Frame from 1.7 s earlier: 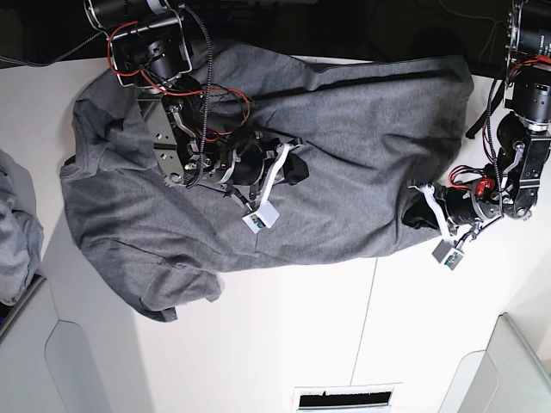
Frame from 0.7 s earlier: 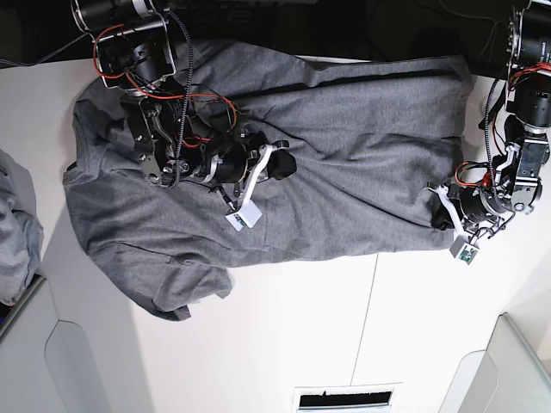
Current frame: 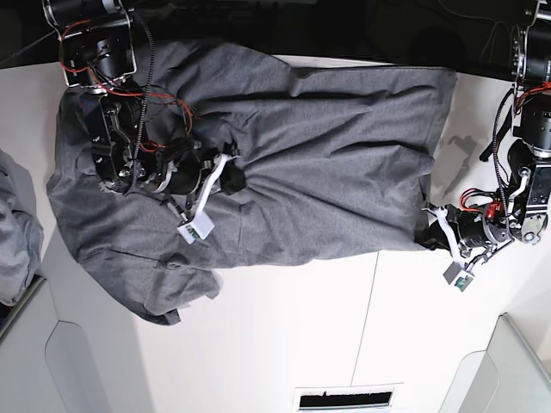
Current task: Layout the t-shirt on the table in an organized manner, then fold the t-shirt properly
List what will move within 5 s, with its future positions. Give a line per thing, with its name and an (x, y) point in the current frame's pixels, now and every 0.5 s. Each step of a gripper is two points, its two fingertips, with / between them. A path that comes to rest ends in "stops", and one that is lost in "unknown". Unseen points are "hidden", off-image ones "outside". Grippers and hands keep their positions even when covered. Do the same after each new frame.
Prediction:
grey t-shirt: (238, 167) (237, 167) (235, 168) (234, 167) (234, 168) (239, 166) (252, 162) (262, 159) (267, 157) (272, 156) (273, 154)
robot's left gripper: (416, 245)/(415, 244) (407, 223)/(406, 223) (383, 205)/(383, 205) (414, 270)/(413, 269) (379, 270)/(378, 270) (319, 241)/(318, 240) (326, 218)/(325, 217) (318, 238)/(317, 237) (247, 240)/(246, 240) (210, 208)/(209, 208) (215, 196)/(214, 196)
robot's right gripper: (243, 194)/(243, 194) (163, 261)/(162, 261) (152, 221)/(152, 221) (122, 236)/(122, 236) (123, 268)/(123, 268) (196, 224)/(196, 224) (244, 178)/(244, 178) (205, 252)/(205, 252) (185, 257)/(185, 257) (168, 210)/(168, 210) (174, 208)/(174, 208)

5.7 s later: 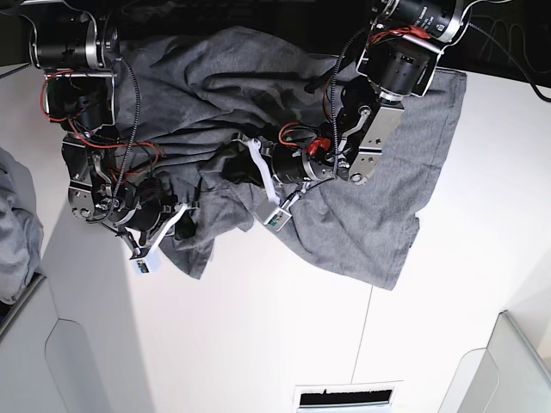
grey t-shirt: (274, 151) (269, 154) (266, 155) (265, 155) (261, 161) (251, 172) (244, 179) (242, 181) stops
robot's left gripper: (222, 170)/(221, 169) (269, 195)/(268, 195) (265, 219)/(264, 218) (289, 246)/(288, 245) (361, 186)/(360, 186) (361, 220)/(361, 219) (372, 224)/(371, 223) (381, 166)/(380, 166) (369, 165)/(369, 165) (358, 170)/(358, 169) (381, 231)/(380, 230)
robot's right gripper: (190, 237)/(190, 237) (130, 237)/(130, 237) (124, 274)/(124, 274) (189, 208)/(188, 208) (169, 172)/(169, 172) (132, 232)/(132, 232) (118, 227)/(118, 227) (110, 161)/(109, 161) (104, 206)/(104, 206) (101, 242)/(100, 242) (107, 243)/(107, 243)

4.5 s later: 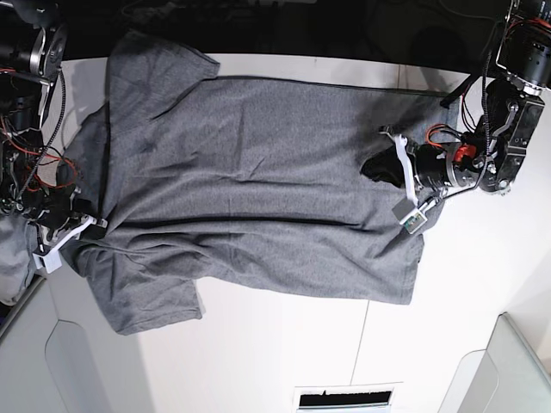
grey t-shirt: (240, 183) (240, 183) (240, 183) (240, 187) (240, 190) (242, 191) (240, 192) (235, 194) (231, 194) stops
robot's left gripper: (358, 170)/(358, 169) (381, 231)/(380, 230) (383, 166)/(383, 165) (391, 164)/(390, 164) (403, 187)/(402, 186) (393, 213)/(392, 213) (408, 201)/(407, 201) (382, 179)/(382, 179) (366, 177)/(365, 177) (405, 196)/(403, 195) (452, 173)/(439, 170)
robot's right gripper: (101, 242)/(100, 242) (107, 243)/(107, 243) (114, 150)/(114, 150) (99, 148)/(99, 148) (73, 149)/(73, 149) (64, 192)/(63, 192) (91, 160)/(91, 160) (82, 177)/(82, 177) (56, 219)/(56, 219) (57, 183)/(57, 183) (44, 129)/(39, 128)

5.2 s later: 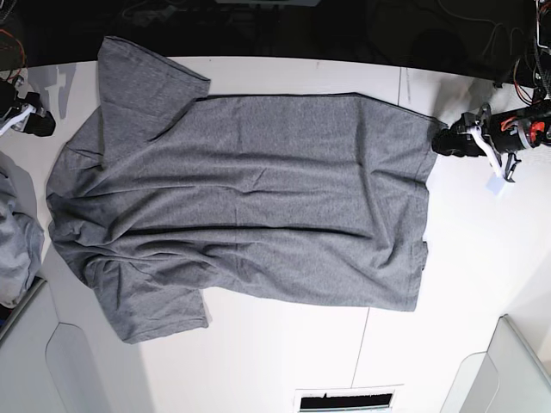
grey t-shirt: (229, 196) (229, 196) (229, 195) (230, 194) (232, 193) (232, 191) (229, 183) (220, 183) (216, 193) (211, 209) (214, 218)
robot's left gripper: (441, 150)/(428, 146) (448, 158)/(435, 156) (430, 158)/(416, 155) (431, 157)/(416, 154) (430, 157)/(416, 154) (441, 134)/(440, 133) (434, 102)/(433, 101) (426, 106)/(425, 105) (453, 131)/(452, 131) (464, 178)/(463, 177) (439, 191)/(436, 189)
robot's right gripper: (50, 136)/(41, 134) (58, 141)/(50, 139) (60, 144)/(47, 141) (80, 147)/(67, 145) (105, 158)/(95, 156) (87, 157)/(86, 157) (56, 144)/(56, 144) (36, 126)/(36, 126) (26, 132)/(26, 132) (30, 184)/(30, 184) (60, 208)/(48, 206)

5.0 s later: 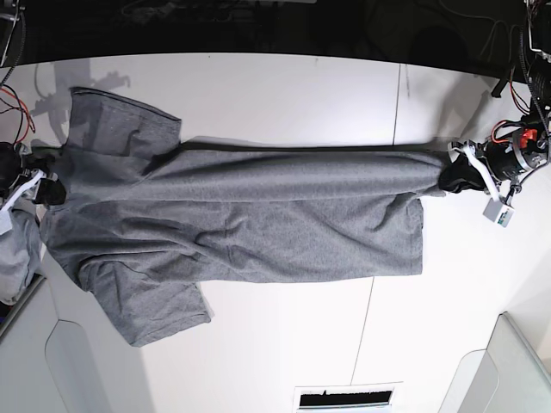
robot's left gripper: (439, 191)/(436, 189) (440, 188)/(432, 184) (439, 190)/(431, 187) (439, 190)/(431, 186) (441, 215)/(433, 212) (445, 221)/(436, 217) (450, 200)/(440, 195) (449, 188)/(430, 180) (439, 175)/(419, 170) (427, 181)/(404, 175) (427, 179)/(425, 179)
robot's right gripper: (60, 208)/(48, 206) (32, 157)/(20, 153) (79, 121)/(68, 117) (104, 122)/(104, 121) (85, 198)/(84, 198) (115, 236)/(104, 233) (101, 247)/(84, 242) (38, 189)/(24, 179) (27, 166)/(10, 152) (50, 176)/(33, 162) (60, 178)/(60, 178)

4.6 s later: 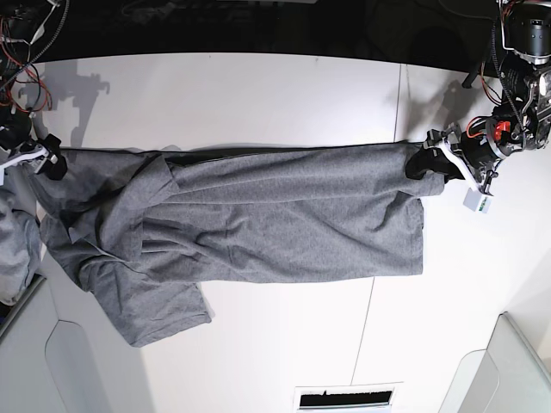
grey t-shirt: (216, 226) (221, 209) (226, 193) (225, 192) (225, 191) (225, 189) stops
robot's left gripper: (425, 182)/(402, 176) (434, 177)/(432, 177) (437, 147)/(435, 146) (439, 153)/(429, 147) (438, 155)/(428, 149) (438, 154)/(428, 149) (440, 152)/(430, 146) (439, 152)/(430, 146) (439, 152)/(430, 146) (435, 164)/(425, 157) (427, 176)/(417, 167)
robot's right gripper: (57, 180)/(40, 167) (64, 172)/(63, 171) (54, 120)/(53, 119) (26, 138)/(15, 131) (50, 191)/(35, 188) (105, 180)/(104, 180) (77, 157)/(76, 157) (82, 127)/(75, 128) (60, 143)/(52, 143) (20, 173)/(13, 170) (48, 158)/(30, 151)

